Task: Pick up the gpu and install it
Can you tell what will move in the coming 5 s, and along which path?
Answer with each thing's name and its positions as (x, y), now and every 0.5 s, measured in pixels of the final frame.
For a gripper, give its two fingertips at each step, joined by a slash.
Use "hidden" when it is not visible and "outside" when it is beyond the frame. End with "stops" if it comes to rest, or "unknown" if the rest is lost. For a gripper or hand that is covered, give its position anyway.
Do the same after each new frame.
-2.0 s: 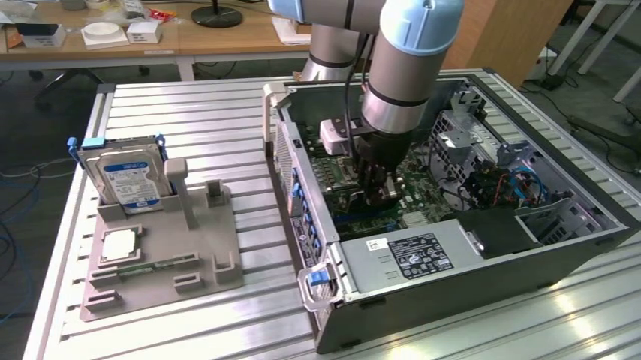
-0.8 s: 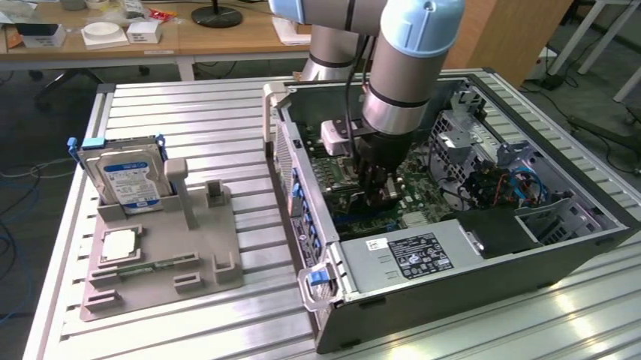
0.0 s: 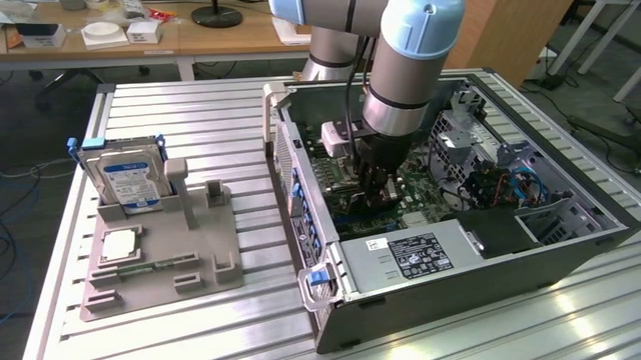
gripper: (362, 204)/(365, 211) (362, 204)/(365, 211) (361, 204)/(364, 212) (359, 207)/(363, 215) (359, 207)/(362, 215) (359, 207)/(362, 215) (360, 202)/(364, 211) (361, 195)/(367, 209) (363, 189)/(370, 203) (365, 182)/(373, 196) (367, 185)/(371, 193)

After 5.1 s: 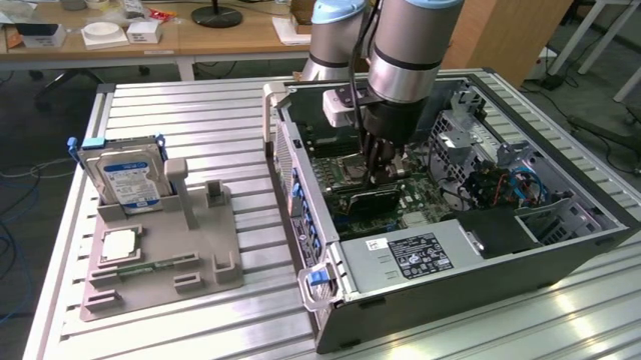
gripper: (367, 185)/(371, 192) (369, 188)/(369, 189) (369, 188)/(369, 189) (369, 188)/(369, 189) (369, 188)/(369, 189) (364, 189)/(364, 190) (355, 191)/(355, 191) (345, 192)/(345, 192) (336, 192)/(336, 192) (327, 191)/(327, 192) (319, 191)/(319, 191)

